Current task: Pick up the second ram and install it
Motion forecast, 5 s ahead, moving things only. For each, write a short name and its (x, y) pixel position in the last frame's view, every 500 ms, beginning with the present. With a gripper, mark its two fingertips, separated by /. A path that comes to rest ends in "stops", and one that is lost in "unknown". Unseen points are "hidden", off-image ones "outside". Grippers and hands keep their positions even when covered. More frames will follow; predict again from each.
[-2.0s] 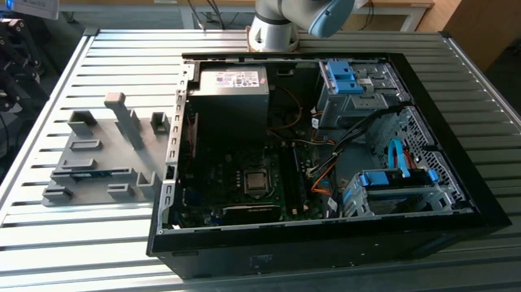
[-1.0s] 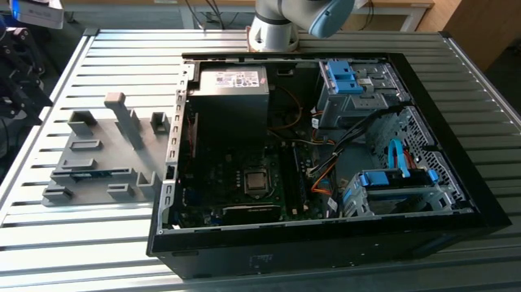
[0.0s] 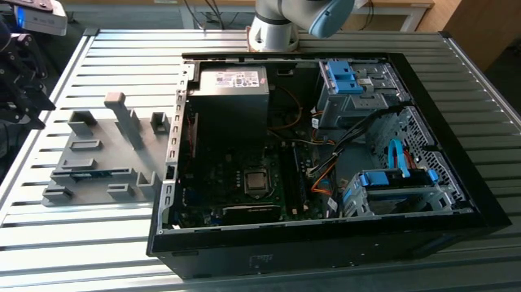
gripper: (49, 110)/(40, 128) (50, 112)/(41, 130) (52, 114)/(43, 131) (54, 116)/(45, 133) (55, 117)/(46, 135) (56, 118)/(47, 136) (57, 119)/(48, 137) (58, 120)/(49, 138) (59, 122)/(51, 139) (61, 124)/(52, 141) (62, 126)/(54, 143)

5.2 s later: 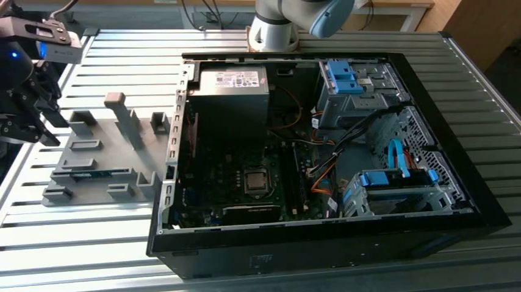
gripper: (63, 128)/(55, 145) (64, 131)/(56, 148) (66, 133)/(58, 150) (68, 135)/(60, 152) (69, 137)/(61, 154) (71, 139)/(63, 155) (72, 141)/(65, 158) (73, 146)/(68, 158) (75, 148)/(70, 161) (76, 151)/(71, 163) (77, 153)/(72, 165)

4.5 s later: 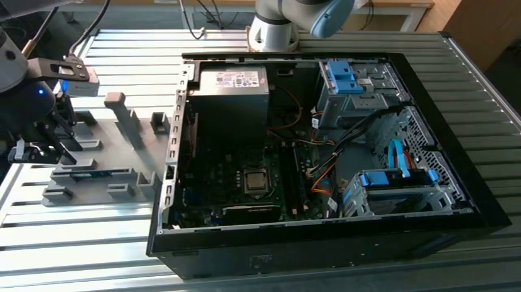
gripper: (76, 151)/(71, 163) (77, 153)/(72, 165) (79, 155)/(74, 167) (80, 157)/(75, 169) (81, 158)/(77, 170) (83, 160)/(79, 172) (85, 162)/(81, 174) (87, 163)/(83, 175) (89, 165)/(85, 177) stops

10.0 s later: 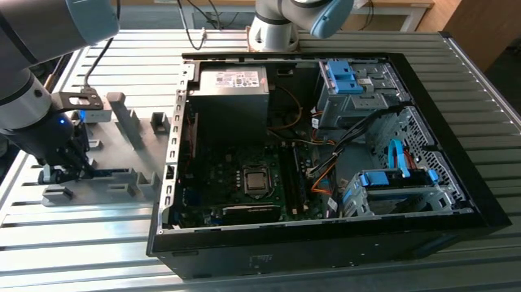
green RAM stick: (92, 174) (91, 173) (90, 172) (90, 171) (89, 171) (88, 170) (87, 169) (87, 168) stops
gripper: (90, 174)/(89, 176) (89, 174)/(88, 175) (88, 173)/(88, 175) (88, 172)/(87, 174) (87, 171)/(86, 173) (86, 170)/(85, 172) (85, 170)/(84, 171) (84, 169)/(84, 171) stops

